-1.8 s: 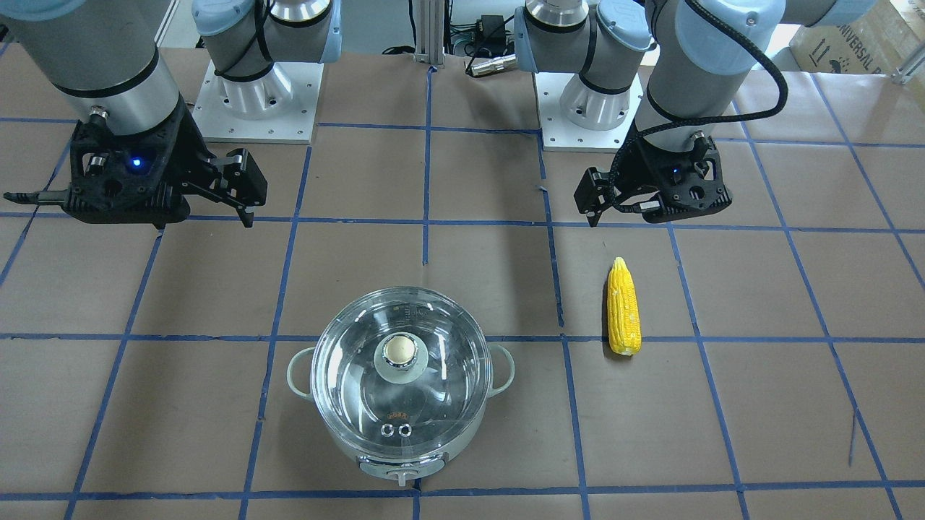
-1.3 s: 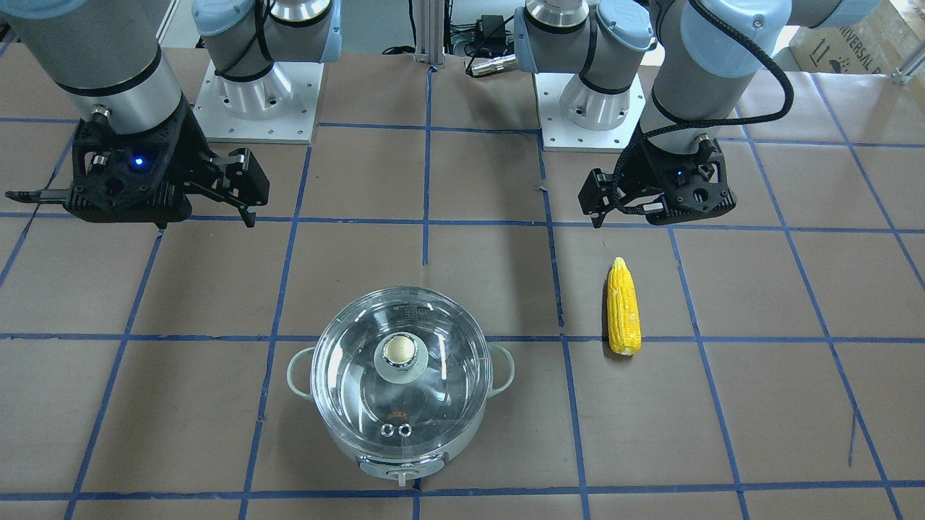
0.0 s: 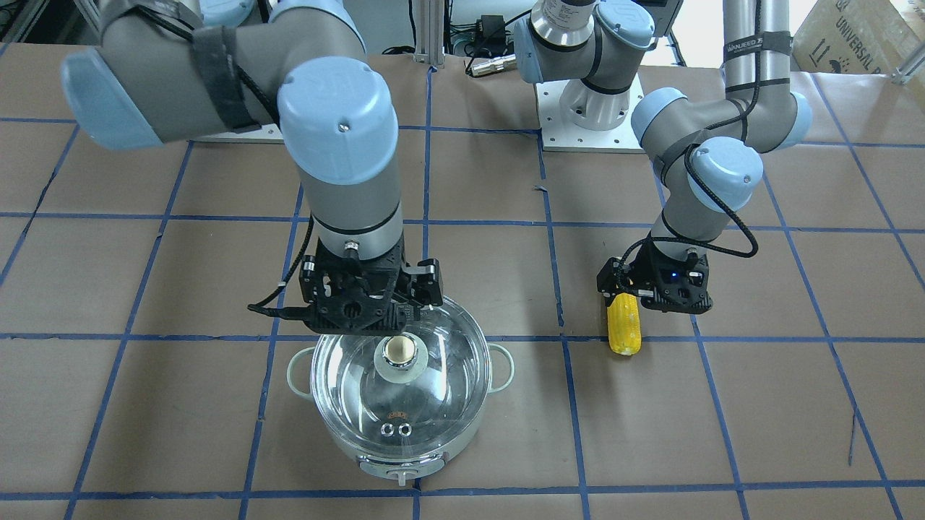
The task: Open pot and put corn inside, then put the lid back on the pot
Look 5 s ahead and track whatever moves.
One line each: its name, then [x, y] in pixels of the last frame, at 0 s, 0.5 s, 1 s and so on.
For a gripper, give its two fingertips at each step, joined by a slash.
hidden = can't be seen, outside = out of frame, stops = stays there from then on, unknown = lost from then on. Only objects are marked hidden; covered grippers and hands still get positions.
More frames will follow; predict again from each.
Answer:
glass pot lid with knob: [400, 363] [400, 363] [400, 363] [379, 370] [358, 378] [289, 392] [185, 410] [168, 406] stops
yellow corn cob: [623, 306] [623, 306] [623, 306] [638, 299] [652, 292] [620, 288] [546, 292] [478, 332] [397, 398] [392, 393] [400, 376]
robot's left gripper: [662, 307]/[610, 302] [647, 313]/[598, 305] [645, 314]/[596, 306] [639, 319]/[604, 313] [651, 313]/[635, 311] [657, 297]/[643, 297] [558, 303]/[542, 304] [459, 355]/[443, 357] [398, 408]/[382, 410] [391, 404]/[375, 405] [409, 375]/[393, 377]
robot's right gripper: [414, 315]/[344, 313] [433, 343]/[367, 340] [433, 351]/[369, 348] [418, 354]/[382, 352] [402, 352]/[363, 351] [292, 383]/[250, 382] [193, 395]/[150, 396] [173, 393]/[131, 395] stops

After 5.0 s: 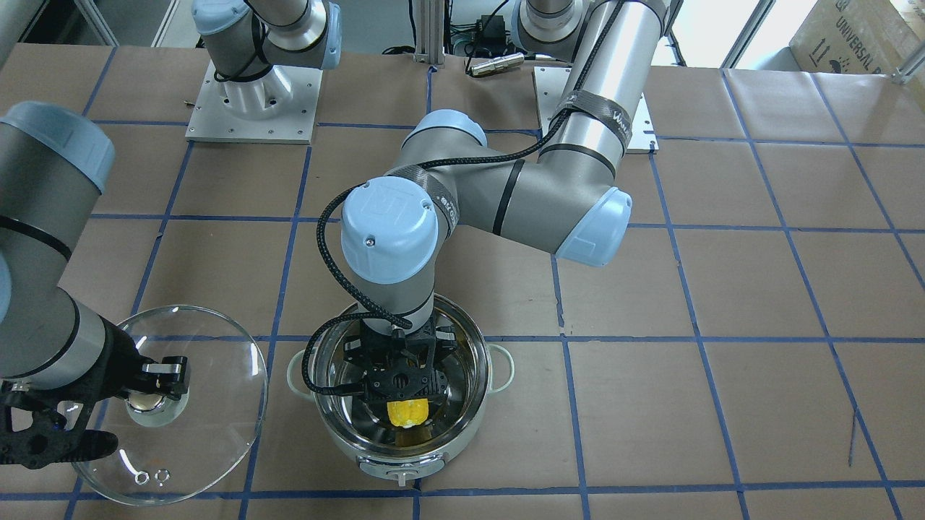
glass pot lid with knob: [169, 404] [169, 404] [194, 401] [271, 390] [348, 378] [388, 372] [393, 372] [397, 369] [399, 364] stops
robot's left gripper: [410, 375]/[395, 376] [425, 387]/[389, 391] [447, 392]/[380, 400] [538, 377]/[472, 379] [642, 305]/[579, 304] [664, 254]/[601, 254] [659, 209]/[595, 208] [657, 198]/[593, 195] [643, 188]/[577, 183] [629, 184]/[562, 176] [626, 184]/[559, 174]
robot's right gripper: [176, 392]/[134, 393] [176, 392]/[135, 393] [177, 392]/[136, 393] [201, 383]/[158, 385] [333, 355]/[292, 358] [417, 349]/[379, 351] stops

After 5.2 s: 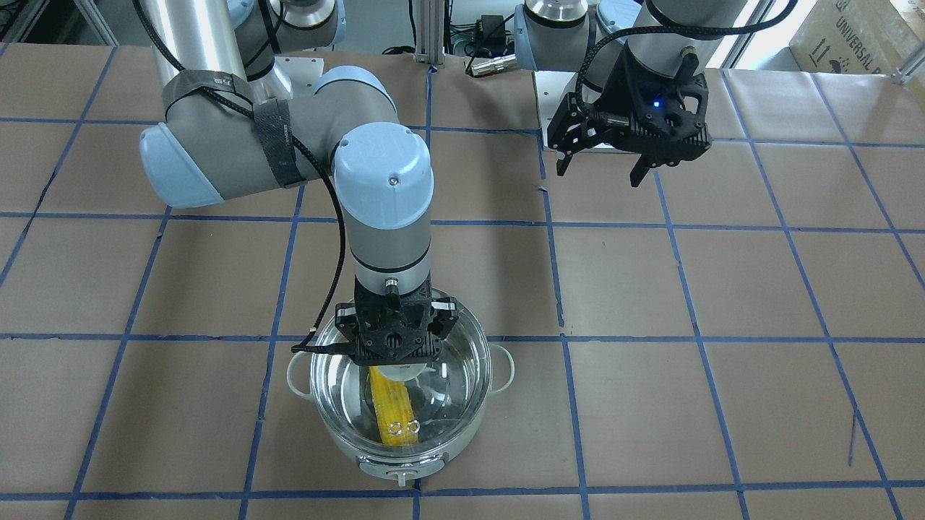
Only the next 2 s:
robot's left gripper: [628, 183]/[561, 174] [636, 180]/[569, 171] [643, 197]/[574, 189] [642, 196]/[574, 189] [660, 190]/[592, 189]
robot's right gripper: [418, 350]/[383, 352] [418, 352]/[382, 355] [422, 352]/[376, 354] [411, 357]/[343, 359] [293, 293]/[217, 296]

